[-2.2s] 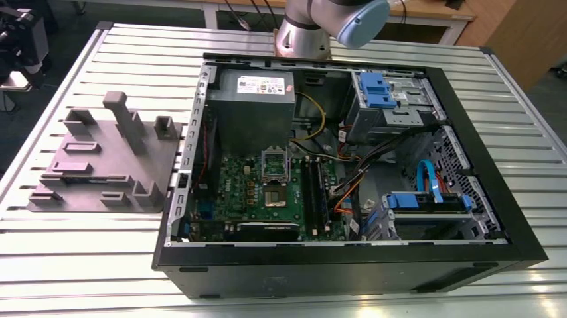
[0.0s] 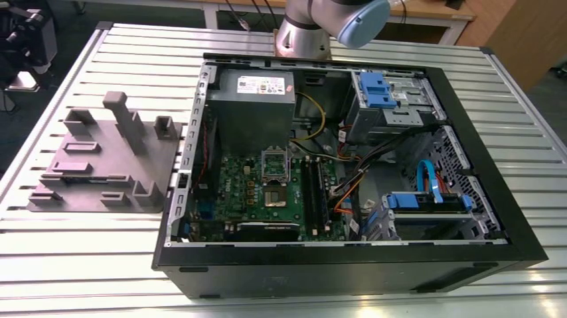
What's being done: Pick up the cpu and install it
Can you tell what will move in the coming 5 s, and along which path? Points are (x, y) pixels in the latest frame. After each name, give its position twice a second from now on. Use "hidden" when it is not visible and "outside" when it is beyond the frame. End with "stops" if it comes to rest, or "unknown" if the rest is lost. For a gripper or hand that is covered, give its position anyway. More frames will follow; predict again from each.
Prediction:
silver square CPU: (22, 81) (23, 81) (25, 81) (26, 81) (27, 81) (28, 81) (30, 81) stops

